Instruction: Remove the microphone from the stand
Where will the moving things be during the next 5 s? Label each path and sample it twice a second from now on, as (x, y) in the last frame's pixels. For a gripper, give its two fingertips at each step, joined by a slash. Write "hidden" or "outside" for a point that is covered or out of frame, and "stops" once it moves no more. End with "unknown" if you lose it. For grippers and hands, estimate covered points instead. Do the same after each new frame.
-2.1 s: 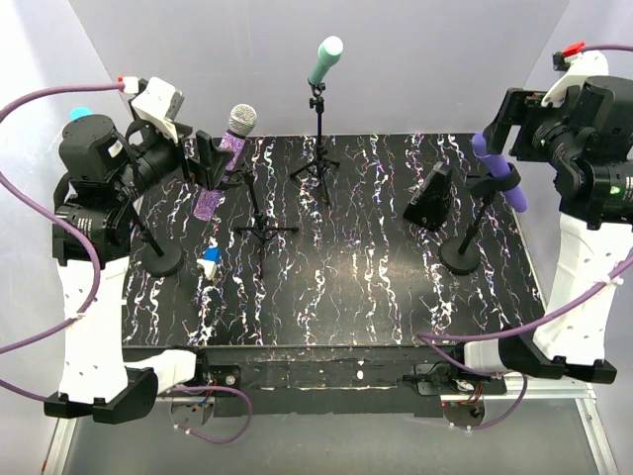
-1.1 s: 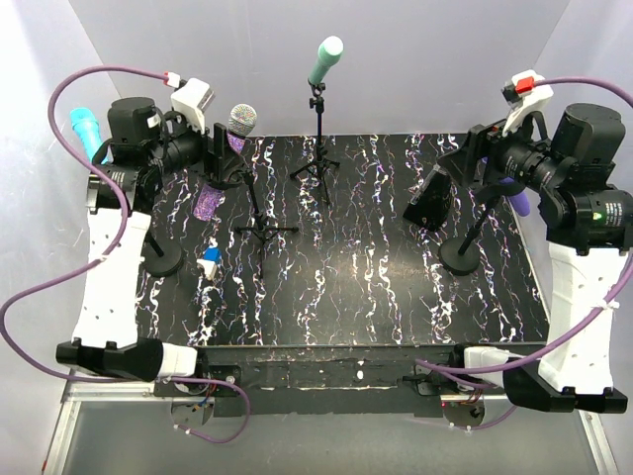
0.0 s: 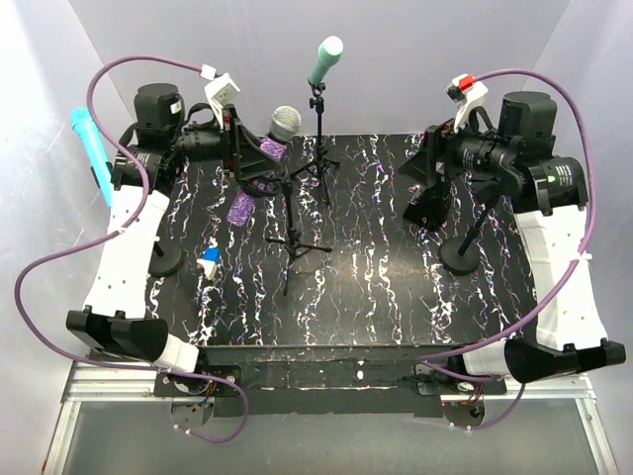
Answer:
purple glitter microphone: (264, 166) (281, 189) (288, 195) (289, 193) (288, 192) (286, 190) (285, 189) (285, 188) (285, 189) (303, 171) (347, 159)
black tripod stand with shock mount: (285, 225) (306, 242) (307, 245) (307, 243) stops
robot's left gripper: (278, 157)/(282, 165) (291, 173)/(295, 190) (274, 173)/(283, 207) (251, 200)/(268, 231) (253, 190)/(272, 219) (263, 186)/(279, 212) (265, 178)/(281, 208) (258, 150)/(274, 189) (277, 167)/(287, 199) (277, 174)/(284, 207) (274, 174)/(283, 207)
robot's right gripper: (398, 168)/(421, 154) (385, 176)/(405, 159) (371, 198)/(384, 175) (330, 187)/(339, 162) (305, 184)/(308, 160) (298, 185)/(300, 168) (298, 182)/(300, 168) (297, 184)/(300, 169) (297, 184)/(300, 169) (308, 166)/(312, 152) (353, 135)/(358, 122)

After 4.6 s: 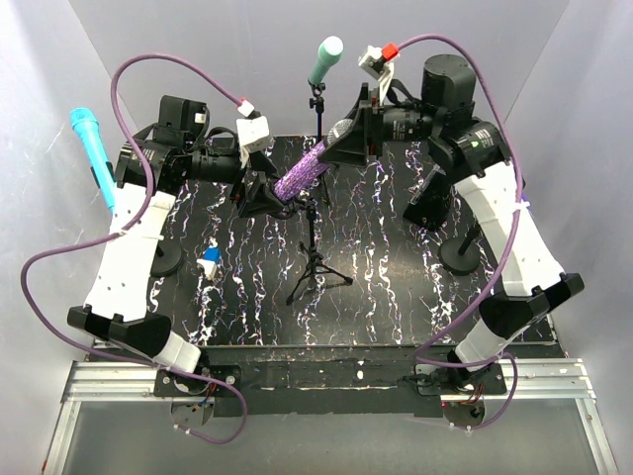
purple glitter microphone: (310, 164) (360, 158) (389, 146) (386, 129) (379, 122) (356, 89) (332, 56) (240, 159) (211, 234) (232, 277) (232, 278)
robot's left gripper: (276, 175)/(283, 208) (274, 170)/(285, 204) (310, 127)/(320, 161) (376, 132)/(388, 165) (385, 116)/(400, 143) (384, 118)/(393, 132) (327, 33)/(343, 46) (170, 108)/(187, 114) (208, 230)/(222, 232) (229, 268)/(241, 269) (227, 271)/(239, 272)
robot's right gripper: (319, 157)/(323, 143) (372, 125)/(379, 110) (368, 118)/(376, 103) (368, 93)/(378, 82) (371, 89)/(383, 83) (368, 96)/(386, 87) (382, 141)/(403, 121) (382, 182)/(400, 156) (379, 192)/(395, 167) (377, 206)/(391, 179) (361, 211)/(372, 186)

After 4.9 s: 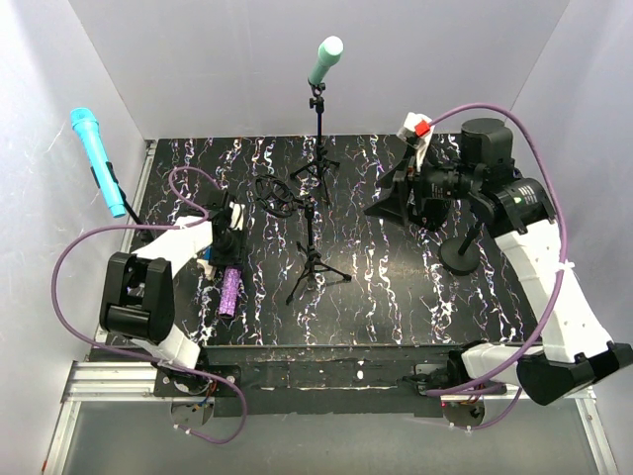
black tripod stand with shock mount: (305, 237) (305, 237) (305, 237) (305, 237) (308, 218) (320, 205) (326, 200) (327, 198) (328, 199) (329, 204) (328, 211)
robot's left gripper: (228, 270)/(240, 271) (217, 271)/(242, 272) (227, 241)/(254, 249) (212, 217)/(239, 222) (215, 213)/(240, 229) (261, 198)/(271, 223) (307, 222)/(309, 236) (310, 216)/(313, 228) (312, 217)/(313, 223) (315, 228)/(318, 229) (316, 238)/(320, 226)
robot's right gripper: (363, 211)/(375, 185) (353, 216)/(360, 191) (324, 221)/(324, 191) (294, 223)/(292, 195) (302, 199)/(309, 187) (327, 175)/(342, 173) (334, 176)/(349, 175) (337, 173)/(352, 173) (338, 173)/(352, 173) (340, 188)/(353, 184) (338, 202)/(349, 194)

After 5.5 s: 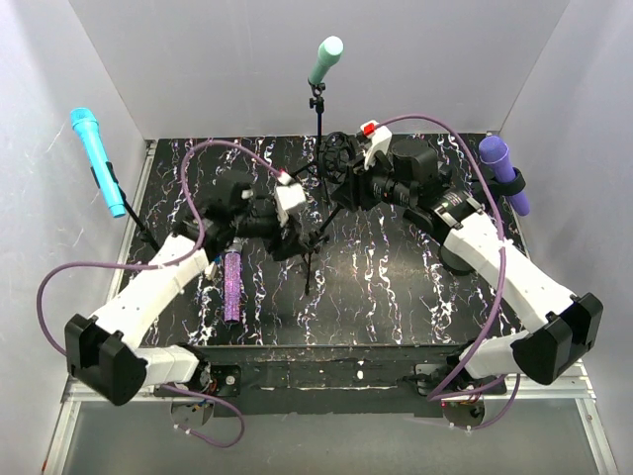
robot's left gripper: (300, 229)/(307, 248) (309, 224)/(316, 246) (310, 233)/(316, 251) (300, 240)/(307, 261) (317, 229)/(322, 250) (315, 231)/(319, 250) (302, 249)/(306, 268) (307, 221)/(314, 237) (314, 226)/(316, 231) (308, 221)/(312, 223) (315, 237)/(317, 235)
robot's right gripper: (331, 195)/(343, 189) (333, 191)/(345, 186) (332, 189)/(345, 184) (333, 189)/(345, 184) (332, 188)/(345, 184) (332, 188)/(345, 184) (332, 188)/(345, 184) (333, 186)/(346, 183) (333, 183)/(346, 180) (336, 189)/(348, 185) (336, 197)/(347, 190)

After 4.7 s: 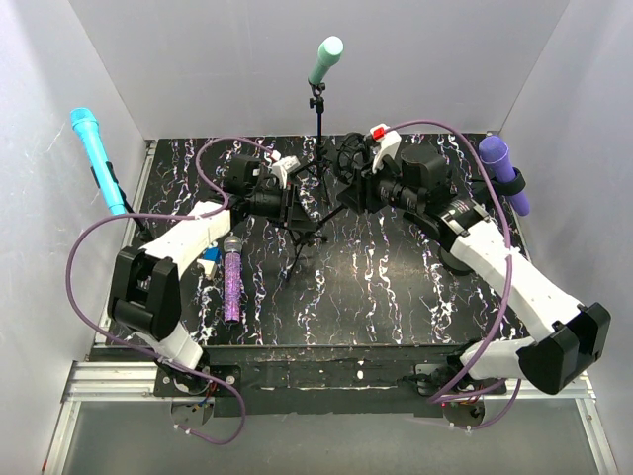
black tripod stand with shock mount: (328, 206) (324, 214) (321, 213) (321, 213) (321, 213) (324, 210) (342, 200) (349, 205) stops
robot's left gripper: (313, 228)/(316, 229) (314, 245)/(316, 237) (290, 224)/(300, 231) (299, 233)/(307, 234) (302, 232)/(309, 233) (290, 251)/(300, 253) (269, 222)/(293, 230) (238, 107)/(274, 112) (170, 14)/outside (182, 28)/outside (196, 29)/outside
robot's right gripper: (338, 196)/(350, 189) (333, 197)/(344, 189) (329, 194)/(340, 187) (327, 192)/(338, 185) (326, 191)/(337, 185) (326, 188)/(337, 181) (336, 174)/(348, 164) (337, 168)/(360, 149) (340, 181)/(364, 166) (333, 177)/(356, 164) (329, 175)/(352, 162)

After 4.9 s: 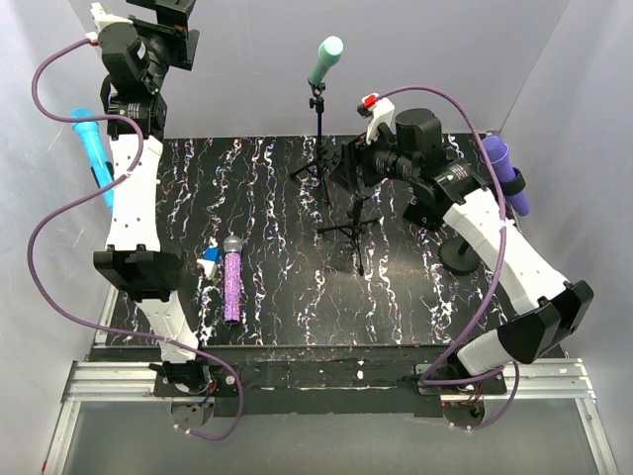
black tripod stand with shock mount: (351, 206) (351, 206) (351, 206) (351, 206) (351, 206) (366, 183) (379, 164) stops
black tripod stand with clip: (318, 146) (318, 146) (318, 146) (318, 146) (318, 146) (318, 146) (318, 146) (318, 146) (318, 146) (317, 147) (311, 158)
robot's left gripper: (195, 29)/outside (206, 63)/(224, 42) (239, 180)/(265, 189) (232, 199)/(256, 195) (225, 194)/(247, 185) (226, 194)/(248, 186) (225, 184)/(248, 181) (226, 156)/(248, 156) (226, 161)/(247, 162) (228, 165)/(249, 167) (275, 152)/(295, 170)
robot's right gripper: (330, 176)/(353, 163) (328, 174)/(351, 160) (341, 197)/(362, 180) (349, 199)/(372, 185) (351, 197)/(364, 192) (374, 162)/(388, 159) (371, 142)/(397, 136) (347, 85)/(375, 73) (316, 63)/(344, 48) (319, 53)/(339, 44) (320, 67)/(336, 56)

